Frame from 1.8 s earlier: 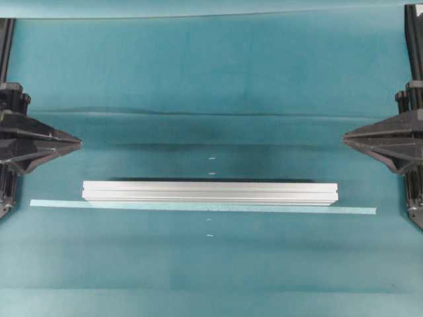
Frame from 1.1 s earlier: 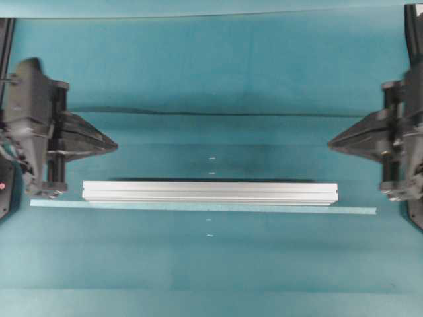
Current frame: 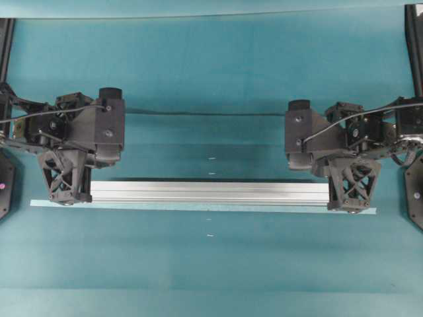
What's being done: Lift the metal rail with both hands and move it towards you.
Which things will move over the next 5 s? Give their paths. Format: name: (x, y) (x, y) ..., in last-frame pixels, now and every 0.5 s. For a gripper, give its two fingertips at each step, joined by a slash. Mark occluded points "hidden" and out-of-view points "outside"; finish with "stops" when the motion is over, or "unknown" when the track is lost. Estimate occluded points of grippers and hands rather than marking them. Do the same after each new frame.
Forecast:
silver metal rail: (210, 193) (210, 193) (210, 193) (210, 193) (210, 193) (210, 193) (210, 192) (210, 191) (209, 187) (209, 170) (209, 154)
robot's left gripper: (126, 165)/(126, 165) (125, 153)/(121, 197) (130, 160)/(126, 206) (138, 164)/(136, 207) (140, 168)/(138, 210) (136, 171)/(134, 212) (138, 172)/(136, 210) (138, 186)/(137, 200) (138, 184)/(137, 198) (129, 164)/(128, 180) (111, 150)/(111, 168)
robot's right gripper: (310, 178)/(310, 175) (306, 200)/(303, 156) (297, 203)/(294, 160) (291, 212)/(287, 171) (292, 219)/(288, 179) (288, 216)/(285, 176) (286, 215)/(284, 177) (282, 205)/(283, 190) (282, 204)/(283, 188) (295, 188)/(295, 170) (310, 172)/(311, 152)

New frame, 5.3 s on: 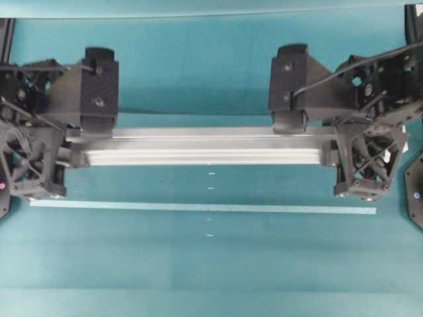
silver metal rail: (209, 146) (210, 139) (212, 143) (215, 159) (214, 171) (213, 183) (212, 192) stops
robot's left gripper: (106, 142)/(106, 161) (106, 134)/(106, 155) (108, 134)/(107, 155) (122, 153)/(122, 171) (128, 169)/(128, 185) (135, 180)/(134, 194) (140, 186)/(140, 200) (140, 186)/(140, 200) (141, 186)/(141, 200) (146, 187)/(146, 200) (141, 187)/(140, 200)
robot's right gripper: (314, 166)/(315, 144) (317, 165)/(318, 142) (317, 165)/(318, 142) (310, 180)/(311, 160) (290, 195)/(292, 178) (282, 203)/(284, 187) (281, 207)/(282, 192) stops

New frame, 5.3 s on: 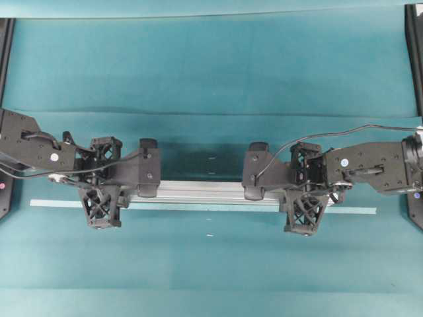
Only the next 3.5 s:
robot's left gripper: (142, 187)/(142, 200) (143, 188)/(143, 202) (141, 174)/(140, 215) (134, 162)/(132, 207) (109, 141)/(105, 193) (92, 130)/(87, 184) (77, 116)/(69, 175) (74, 116)/(67, 175)
robot's right gripper: (278, 207)/(279, 192) (273, 217)/(277, 185) (269, 225)/(275, 188) (264, 216)/(270, 178) (277, 199)/(282, 156) (312, 182)/(311, 133) (335, 167)/(334, 118) (336, 166)/(334, 117)

